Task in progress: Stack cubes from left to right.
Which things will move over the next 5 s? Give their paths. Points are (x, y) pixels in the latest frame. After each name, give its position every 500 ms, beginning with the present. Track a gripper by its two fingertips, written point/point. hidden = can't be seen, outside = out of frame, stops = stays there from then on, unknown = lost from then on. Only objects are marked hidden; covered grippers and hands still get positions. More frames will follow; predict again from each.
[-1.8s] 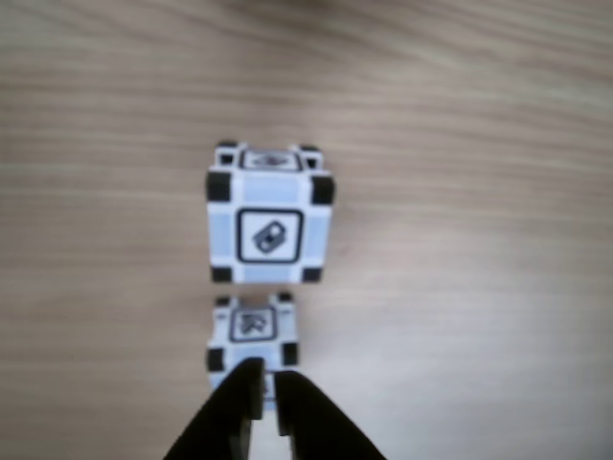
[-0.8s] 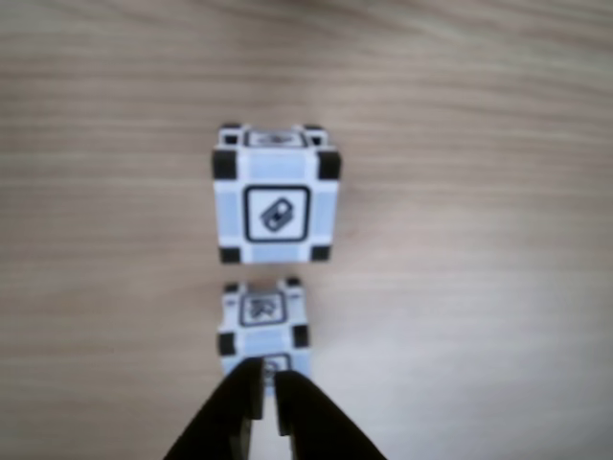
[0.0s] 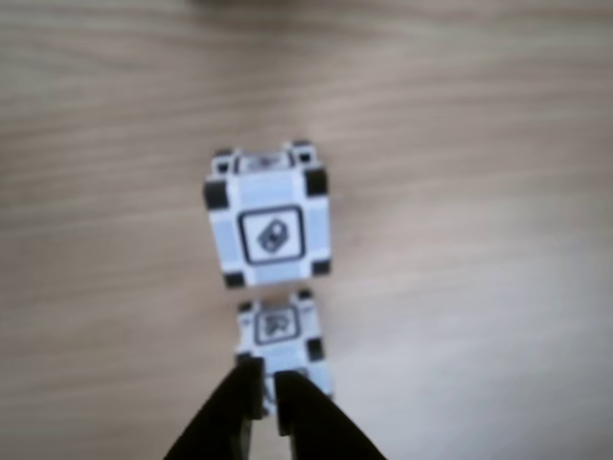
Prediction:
white cube with layered diamond symbol: hidden (262, 132) (270, 169) (279, 182) (412, 242) (514, 310) (541, 355) (457, 363) (439, 375) (443, 402) (420, 414)
white cube with paperclip symbol: (269, 215) (242, 330) (277, 361) (276, 375) (343, 419) (391, 452) (384, 458) hidden hidden hidden hidden
black robot gripper: (254, 359)/(284, 373) (254, 359)/(284, 373) (254, 359)/(284, 373) (254, 359)/(479, 391) (254, 359)/(611, 425) (254, 359)/(611, 441) (254, 359)/(611, 441) (254, 359)/(611, 441) (254, 359)/(611, 441) (254, 359)/(611, 432) (254, 359)/(582, 408)

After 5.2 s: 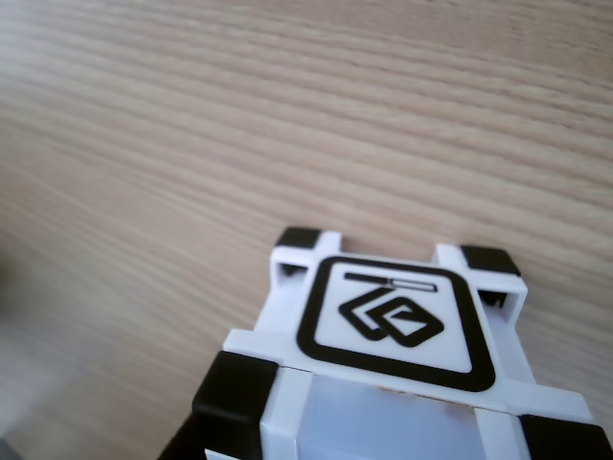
white cube with paperclip symbol: hidden hidden (290, 369) (290, 277) (320, 172) (356, 65) (378, 0) hidden hidden hidden (129, 0)

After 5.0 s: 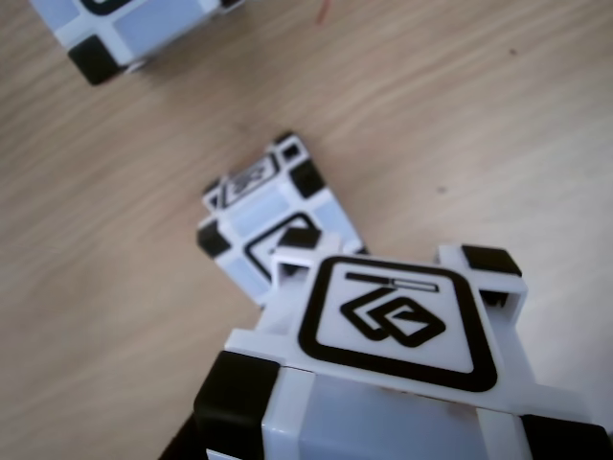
white cube with layered diamond symbol: (399, 407) (399, 407) (399, 407) (399, 407) (399, 407) (375, 424) (350, 441) (326, 458) (394, 458) hidden hidden
white cube with paperclip symbol: (129, 0) (169, 0) (208, 0) (247, 0) (244, 0) (248, 55) (251, 111) (255, 166) (359, 215) (417, 278) (480, 363)
black robot gripper: (254, 359)/(551, 393) (254, 359)/(551, 393) (254, 359)/(551, 393) (254, 359)/(551, 393) (254, 359)/(551, 393) (254, 359)/(571, 406) (254, 359)/(592, 418) (254, 359)/(611, 431) stops

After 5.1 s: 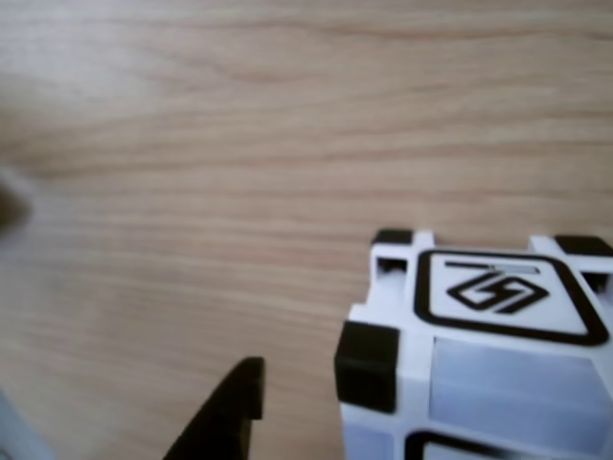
white cube with paperclip symbol: (493, 381) (412, 366) (395, 337) (398, 349) (400, 362) (402, 369) stops
black robot gripper: (254, 359)/(611, 431) (254, 359)/(611, 431) (254, 359)/(611, 426) (254, 359)/(589, 414) (254, 359)/(565, 401) (254, 359)/(551, 393) stops

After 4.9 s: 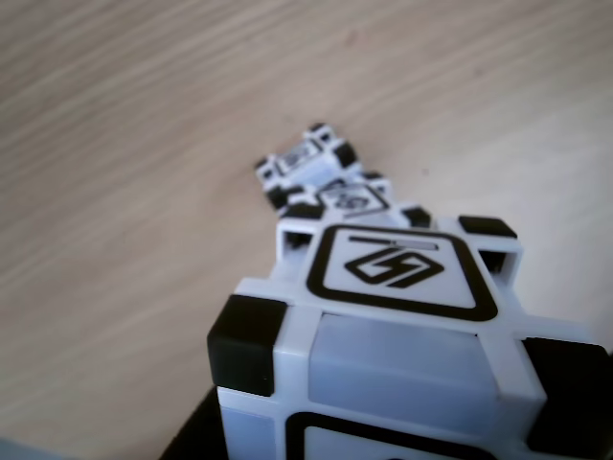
white cube with layered diamond symbol: (362, 245) (362, 198) (318, 161) (321, 169) (323, 173) (319, 217) (326, 233) (393, 257) (395, 258) (395, 258) (368, 351)
white cube with paperclip symbol: (402, 369) (402, 369) (403, 369) (405, 368) (405, 368) (405, 368) (405, 368) (405, 368) (405, 368) (439, 361) (401, 426)
black robot gripper: (254, 359)/(551, 393) (254, 359)/(551, 393) (254, 359)/(551, 393) (254, 359)/(553, 393) (254, 359)/(553, 393) (254, 359)/(553, 393) (254, 359)/(553, 393) (254, 359)/(553, 393) (254, 359)/(553, 393) (254, 359)/(603, 421) (254, 359)/(611, 426)

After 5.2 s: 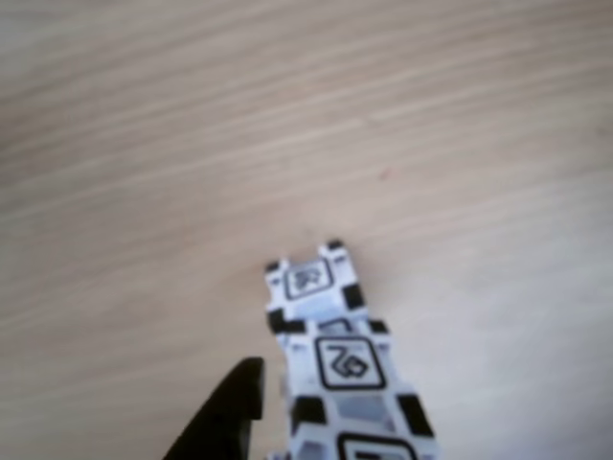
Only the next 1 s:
white cube with layered diamond symbol: (354, 398) (339, 423) (330, 439)
black robot gripper: (254, 359)/(611, 426) (253, 359)/(408, 393) (252, 359)/(284, 373)

